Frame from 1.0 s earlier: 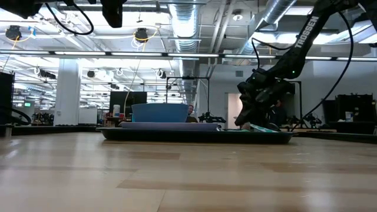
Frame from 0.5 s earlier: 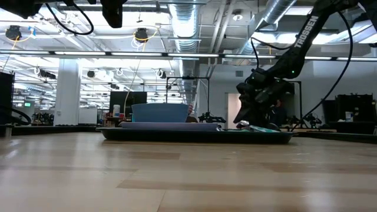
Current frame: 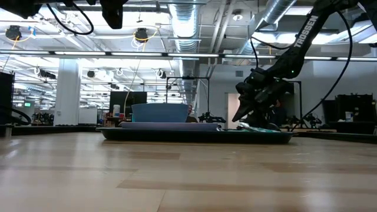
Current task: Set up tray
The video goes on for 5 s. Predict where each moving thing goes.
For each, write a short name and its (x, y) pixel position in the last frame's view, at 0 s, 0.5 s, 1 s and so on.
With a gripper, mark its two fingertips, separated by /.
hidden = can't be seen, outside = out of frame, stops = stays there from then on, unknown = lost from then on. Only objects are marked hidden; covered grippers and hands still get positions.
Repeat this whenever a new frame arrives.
robot's left gripper: outside outside outside outside (144, 10)/(142, 1) (137, 7)/outside (161, 33)/(161, 25) outside (86, 13)/(75, 4) (85, 59)/(75, 53) (89, 73)/(83, 69)
robot's right gripper: (232, 121)/(236, 128) (234, 124)/(238, 130) (235, 125)/(239, 130) (241, 116)/(245, 122) (245, 84)/(247, 90) (262, 53)/(260, 59) (288, 39)/(280, 47) (298, 43)/(289, 50) (301, 46)/(293, 52) (299, 69)/(293, 72) (299, 72)/(293, 76)

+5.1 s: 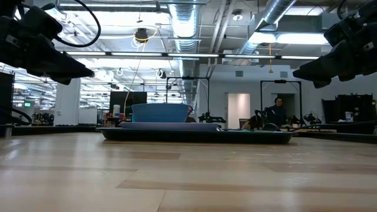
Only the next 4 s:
robot's left gripper: (91, 73)/(85, 70) (91, 73)/(85, 70) (89, 47)/(83, 40) stops

